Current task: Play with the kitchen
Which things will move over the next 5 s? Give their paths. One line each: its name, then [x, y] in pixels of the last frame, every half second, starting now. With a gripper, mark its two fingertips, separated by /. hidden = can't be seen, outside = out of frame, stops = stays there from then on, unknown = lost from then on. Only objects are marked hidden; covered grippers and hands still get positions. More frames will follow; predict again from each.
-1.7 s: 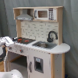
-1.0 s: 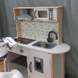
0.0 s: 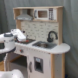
gripper: [25, 32]/[28, 36] [26, 29]/[29, 34] [27, 27]/[28, 33] [28, 27]/[29, 34] [29, 28]/[29, 34] [28, 31]/[27, 38] [30, 33]/[28, 40] [31, 33]/[28, 39] [33, 33]/[28, 39] [36, 35]/[30, 40] [38, 37]/[32, 42]

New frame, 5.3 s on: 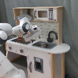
small silver pot: [42, 46] [42, 46] [42, 46] [42, 46] [42, 46] [42, 46] [42, 45] [42, 44] [42, 43] [39, 39] [31, 35]
gripper: [39, 39]/[33, 43] [41, 42]/[34, 44] [42, 45]/[35, 46] [43, 46]/[36, 47] [42, 46]/[35, 47] [43, 46]/[36, 48] [42, 47]/[35, 48] [38, 47]/[38, 47] [37, 44]/[37, 44] [34, 40]/[34, 40] [27, 37]/[27, 37]

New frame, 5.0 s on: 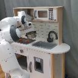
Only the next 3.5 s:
small silver pot: [31, 35] [26, 34] [23, 34] [22, 34] [21, 34] [21, 34] [19, 35] [20, 37]
gripper: [27, 37]/[27, 37] [22, 36]/[22, 36] [19, 36]/[19, 36] [18, 36]/[18, 36] [17, 36]/[17, 36] [16, 36]/[16, 36] [15, 37]/[15, 37] [16, 39]/[16, 39]

